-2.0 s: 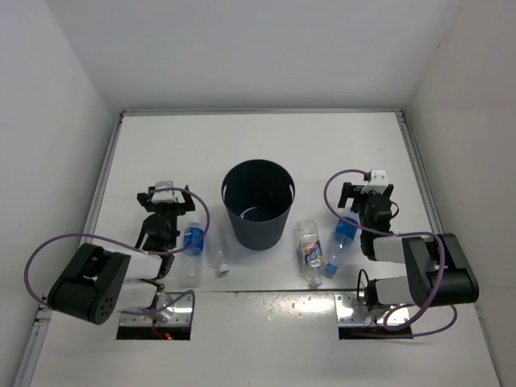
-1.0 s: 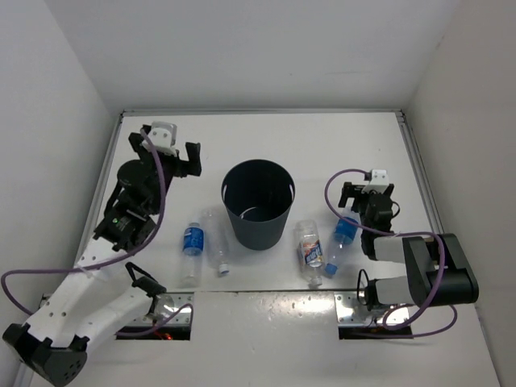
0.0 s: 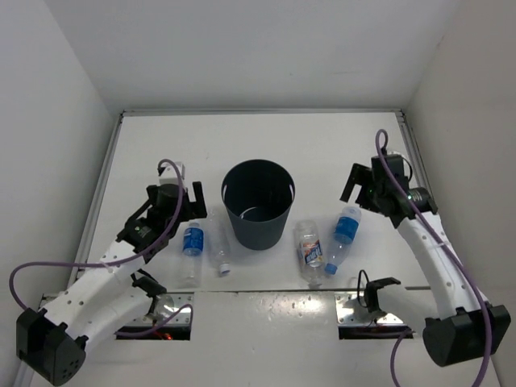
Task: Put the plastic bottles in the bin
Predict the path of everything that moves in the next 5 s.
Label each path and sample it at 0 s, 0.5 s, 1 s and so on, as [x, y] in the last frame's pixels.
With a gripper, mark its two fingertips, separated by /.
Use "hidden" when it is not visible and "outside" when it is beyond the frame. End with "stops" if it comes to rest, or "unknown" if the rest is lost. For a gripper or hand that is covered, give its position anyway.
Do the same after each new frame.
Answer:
blue-label bottle with blue cap: [343, 239] [343, 239] [344, 240] [352, 194] [348, 136] [280, 152] [258, 192] [256, 196] [258, 201] stops
robot's left gripper: [172, 202]/[202, 201] [171, 203]/[201, 200] [166, 204]/[196, 201] [166, 204]/[196, 200] [166, 204]/[196, 200] [168, 204]/[198, 200] [171, 204]/[201, 201] [172, 203]/[202, 201] [175, 205]/[205, 204] [180, 208]/[210, 209] [178, 208]/[209, 210]
robot's right gripper: [345, 195]/[375, 205] [333, 218]/[360, 229] [331, 236]/[354, 248] [338, 194]/[353, 202] [335, 114]/[353, 123] [256, 148]/[277, 143] [240, 181]/[271, 165] [320, 131]/[354, 140] [321, 222]/[349, 230] [301, 233]/[328, 239] [305, 242]/[326, 246]

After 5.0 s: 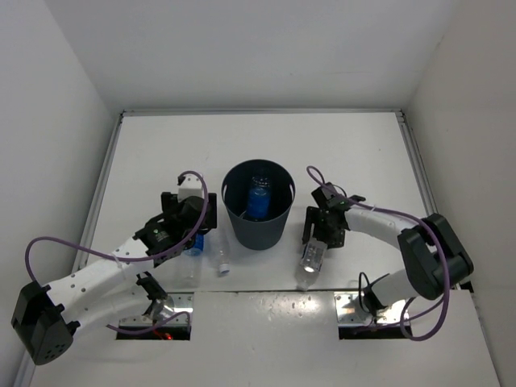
clear bottle with blue, white and orange label: [314, 252] [342, 191] [319, 165] [277, 164] [273, 192] [271, 206] stops
blue-label bottle with white cap: [193, 252] [193, 252] [193, 252] [193, 252] [193, 252] [193, 252] [193, 252] [193, 252] [193, 252] [191, 249] [182, 223]
robot's left gripper: [178, 208]/[209, 210] [177, 208]/[207, 209] [177, 208]/[207, 209] [177, 209]/[208, 210] [177, 209]/[208, 209] [181, 209]/[211, 210] [189, 213]/[218, 215] [171, 215]/[199, 208] [175, 239]/[201, 228] [179, 252]/[201, 240] [172, 208]/[188, 196]
robot's right gripper: [305, 242]/[326, 246] [343, 173]/[362, 185] [333, 128]/[359, 136] [261, 148]/[290, 142] [257, 153]/[297, 144] [274, 147]/[314, 145] [280, 158]/[317, 156] [279, 159]/[314, 157] [276, 161]/[310, 158] [275, 164]/[310, 161] [286, 178]/[320, 179]

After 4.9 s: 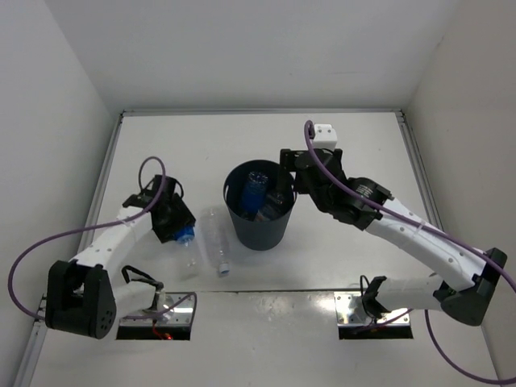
blue-label bottle with white cap: [185, 244] [171, 157] [199, 159] [229, 163] [251, 171] [264, 194] [268, 206] stops
clear unlabelled bottle: [217, 240] [217, 240] [217, 240] [217, 240] [217, 240] [217, 240] [217, 240] [217, 240] [217, 240] [212, 239] [209, 209]
robot's left gripper: [175, 236]/[192, 224] [157, 150]/[174, 134] [210, 121]/[232, 114] [228, 156]/[251, 159] [243, 155]/[266, 160] [232, 166]/[265, 170] [173, 138]/[205, 124] [183, 206]/[206, 191] [196, 236]/[218, 223] [205, 236]/[220, 227] [166, 173]/[181, 162]
robot's right gripper: [281, 171]/[315, 170] [293, 193]/[327, 194] [306, 191]/[339, 193] [325, 193]/[359, 197] [346, 192]/[379, 199] [353, 202]/[386, 206] [346, 203]/[381, 204] [347, 209]/[381, 212] [345, 211]/[379, 213] stops

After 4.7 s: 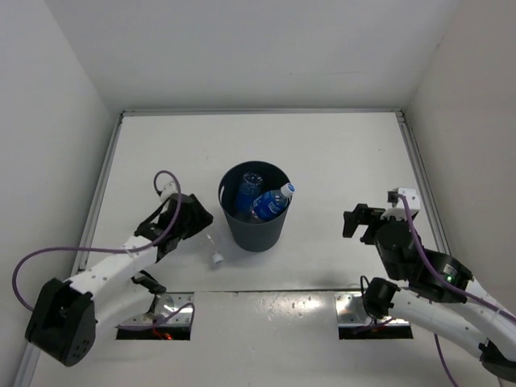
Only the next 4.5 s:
clear unlabelled bottle: [206, 231] [212, 193] [219, 155] [225, 152] [230, 167] [235, 183] stops
robot's left gripper: [196, 224]/[210, 216] [143, 139]/[161, 127] [198, 130]/[219, 127] [220, 143]/[242, 144] [231, 164]/[252, 166] [225, 175]/[257, 179] [210, 135]/[248, 135] [151, 170]/[185, 161] [139, 213]/[169, 200] [154, 212]/[183, 202]
robot's right gripper: [346, 212]/[379, 214] [343, 213]/[377, 214] [342, 214]/[376, 215] [341, 214]/[375, 215] [342, 214]/[375, 215] [342, 214]/[375, 215] [341, 214]/[375, 215] [334, 215]/[369, 214] [339, 214]/[373, 215] [339, 214]/[373, 214]

